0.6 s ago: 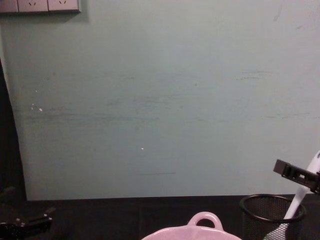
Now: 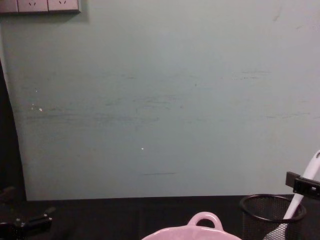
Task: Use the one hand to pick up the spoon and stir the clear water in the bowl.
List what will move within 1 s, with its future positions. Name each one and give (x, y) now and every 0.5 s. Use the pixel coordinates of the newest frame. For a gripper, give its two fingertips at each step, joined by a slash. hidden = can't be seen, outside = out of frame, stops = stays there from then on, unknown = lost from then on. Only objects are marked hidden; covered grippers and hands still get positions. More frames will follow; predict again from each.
robot's right gripper: (289, 178)/outside (319, 182)/outside outside

